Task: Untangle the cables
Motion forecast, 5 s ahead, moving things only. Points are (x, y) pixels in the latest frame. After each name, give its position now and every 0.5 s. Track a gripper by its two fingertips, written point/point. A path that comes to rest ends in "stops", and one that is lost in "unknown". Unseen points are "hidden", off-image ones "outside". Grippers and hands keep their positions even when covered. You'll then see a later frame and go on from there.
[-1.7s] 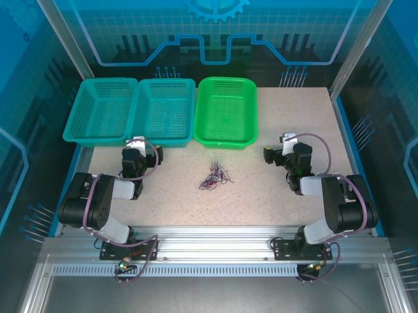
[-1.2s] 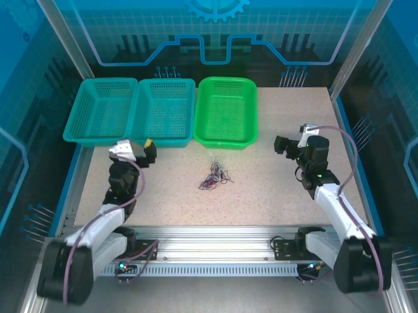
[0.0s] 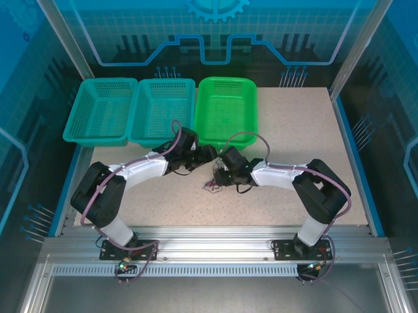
short white cable: (216, 164) (215, 164) (213, 166) (200, 168) (181, 163) (152, 140) (122, 117) (112, 126) (104, 130) stops
long white cable: (217, 176) (214, 178) (213, 180) (227, 177) (244, 175) (244, 175) (244, 175) (244, 175) (244, 175) (237, 171) (231, 167)
looped white cable: (215, 182) (213, 185) (212, 187) (226, 182) (242, 176) (242, 176) (242, 176) (242, 176) (242, 176) (236, 173) (230, 171)
folded red cable: (212, 184) (210, 189) (209, 192) (223, 184) (240, 176) (240, 176) (241, 176) (241, 176) (241, 176) (236, 171) (230, 166)
tangle of dark purple and red cables: (216, 180) (214, 184) (212, 187) (226, 182) (242, 176) (243, 176) (244, 177) (244, 177) (244, 177) (237, 176) (230, 176)
robot's left gripper: (202, 162)/(215, 155) (204, 162)/(216, 154) (213, 158)/(217, 155) (187, 148)/(188, 147) (187, 156)/(188, 156) (172, 132)/(173, 131) (106, 88)/(107, 88) (96, 103)/(102, 97) (122, 95)/(129, 88) (193, 157)/(201, 157) (185, 151)/(198, 153)
robot's right gripper: (218, 179)/(226, 177) (216, 184)/(221, 182) (214, 187)/(219, 185) (241, 176)/(245, 176) (240, 175)/(255, 176) (236, 173)/(254, 175) (233, 156)/(253, 157) (233, 157)/(254, 157) (246, 164)/(267, 170) (240, 170)/(256, 175) (242, 167)/(243, 167)

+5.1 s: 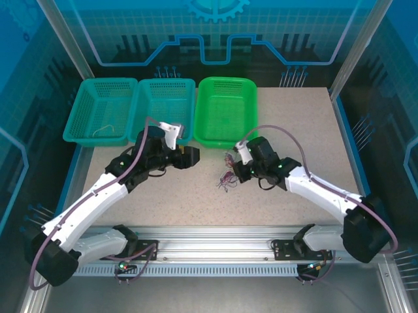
long white cable: (229, 166) (221, 173) (215, 177) (215, 174) (214, 173) (210, 166) (197, 143) (173, 133) (161, 129) (120, 107) (106, 93)
looped white cable: (229, 170) (223, 179) (219, 185) (223, 187) (222, 189) (219, 190) (212, 189) (197, 183) (202, 184) (226, 188) (227, 190)
folded red cable: (229, 165) (221, 174) (216, 181) (220, 185) (219, 188) (215, 190) (212, 188) (199, 183) (205, 185) (228, 188) (230, 191)
tangle of dark purple and red cables: (229, 175) (224, 184) (221, 190) (225, 192) (224, 193) (221, 193) (212, 191) (195, 185) (200, 186) (223, 187) (225, 190)
robot's left gripper: (186, 149)/(200, 152) (195, 162)/(201, 181) (203, 163)/(207, 172) (204, 165)/(204, 165) (206, 164)/(206, 164) (205, 163)/(205, 163) (176, 139)/(176, 139) (162, 126)/(162, 126) (145, 116)/(145, 116) (102, 91)/(102, 90) (71, 70)/(71, 69)
robot's right gripper: (235, 168)/(236, 167) (225, 175)/(226, 174) (222, 182)/(222, 181) (223, 181)/(225, 178) (223, 184)/(233, 175) (211, 177)/(221, 172) (225, 178)/(236, 177) (213, 174)/(228, 170) (190, 183)/(200, 176) (222, 188)/(232, 184) (220, 170)/(237, 165)

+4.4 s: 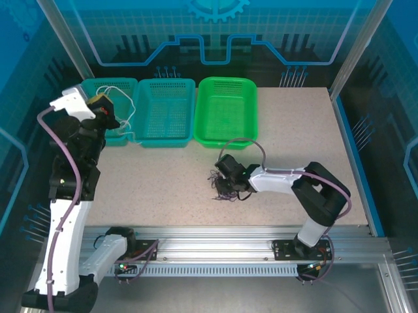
long white cable: (123, 111) (106, 93) hidden hidden (112, 117) stops
looped white cable: (226, 188) (227, 190) (227, 190) (227, 190) (227, 190) (227, 190) (219, 179) (217, 176) (217, 178) (214, 175) (207, 169)
folded red cable: (228, 188) (230, 191) (230, 191) (230, 191) (230, 191) (230, 191) (217, 176) (212, 173) (215, 176) (213, 174) (206, 169)
robot's left gripper: (103, 95)/(104, 95) (76, 72)/(76, 72) (85, 89)/(94, 83) (89, 92)/(98, 81) (182, 152)/(191, 149) (195, 159)/(207, 166) (192, 158)/(201, 179) (202, 163)/(205, 180) (211, 167)/(213, 180) (215, 176)/(215, 177) (202, 160)/(202, 160)
robot's right gripper: (220, 186)/(228, 183) (218, 174)/(235, 169) (227, 162)/(249, 160) (228, 163)/(249, 162) (226, 173)/(245, 172) (227, 193)/(243, 193) (229, 186)/(229, 185) (226, 181)/(227, 180) (226, 185)/(226, 184) (225, 185)/(226, 185) (238, 181)/(239, 181)

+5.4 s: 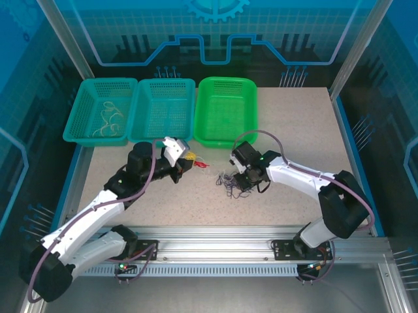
looped white cable: (202, 164) (203, 164) (206, 164) (206, 164) (206, 164) (208, 166) (202, 163) (199, 160) (202, 161) (205, 162) (211, 159)
folded red cable: (201, 164) (202, 165) (204, 166) (204, 166) (204, 166) (207, 166) (202, 163) (200, 161) (203, 163) (205, 164) (209, 157)
robot's left gripper: (195, 156)/(195, 157) (199, 159)/(199, 159) (202, 159)/(203, 159) (203, 158)/(203, 159) (203, 158)/(203, 158) (202, 159)/(202, 159) (188, 151)/(188, 151) (194, 154)/(194, 154) (195, 154)/(195, 154) (190, 153)/(201, 157) (197, 164)/(204, 167)
robot's right gripper: (242, 183)/(244, 182) (219, 171)/(228, 166) (206, 172)/(211, 168) (204, 174)/(211, 169) (205, 170)/(207, 169) (213, 172)/(214, 172) (243, 180)/(245, 179) (206, 174)/(212, 171) (202, 160)/(206, 161) (209, 164)/(210, 164) (218, 159)/(219, 159)

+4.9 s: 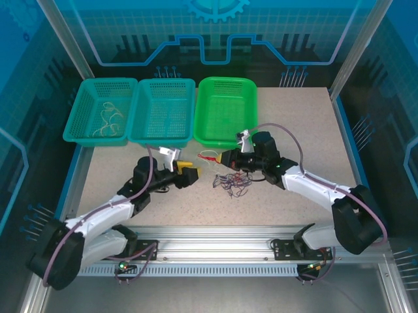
looped white cable: (210, 160) (213, 158) (204, 153) (179, 126) (153, 99) (133, 107) (115, 124) (112, 129) stops
folded red cable: (208, 158) (210, 155) (233, 185) (233, 187) (234, 188) (234, 188) (234, 188) (234, 188) (234, 188) (230, 186) (225, 182)
robot's left gripper: (192, 165)/(200, 169) (211, 157)/(212, 158) (204, 149)/(204, 150) (206, 136)/(206, 136) (164, 92)/(164, 92) (102, 84)/(103, 84) (94, 98)/(104, 91) (169, 116)/(179, 116) (202, 162)/(212, 168) stops
robot's right gripper: (218, 159)/(219, 159) (219, 157)/(219, 157) (242, 183)/(248, 185) (224, 173)/(236, 172) (223, 178)/(234, 177) (225, 164)/(238, 161) (236, 159)/(254, 155) (230, 166)/(247, 162) (235, 186)/(241, 185) (231, 191)/(238, 190) (231, 189)/(231, 189)

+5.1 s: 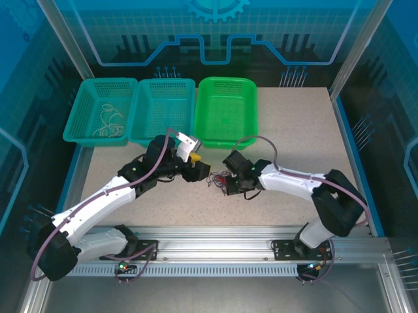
folded red cable: (223, 181) (224, 162) (208, 120) (181, 127) (170, 129) stops
tangle of dark purple and red cables: (225, 181) (225, 181) (226, 181) (226, 181) (226, 181) (226, 180) (225, 180) (227, 185) (230, 194) stops
robot's left gripper: (201, 158)/(211, 167) (199, 161)/(210, 170) (183, 148)/(200, 164) (162, 156)/(185, 163) (170, 159)/(192, 164) (208, 168)/(222, 172) (217, 174)/(226, 176) (222, 192)/(230, 193) (213, 166)/(225, 169) (224, 179)/(231, 182) (231, 184)/(232, 184)
robot's right gripper: (231, 187)/(232, 187) (236, 175)/(237, 175) (215, 127)/(216, 127) (177, 122)/(179, 121) (190, 120)/(197, 119) (239, 162)/(255, 160) (235, 178)/(250, 182) (229, 181)/(243, 186) (234, 179)/(248, 184) (242, 183)/(256, 187) (238, 186)/(252, 188)

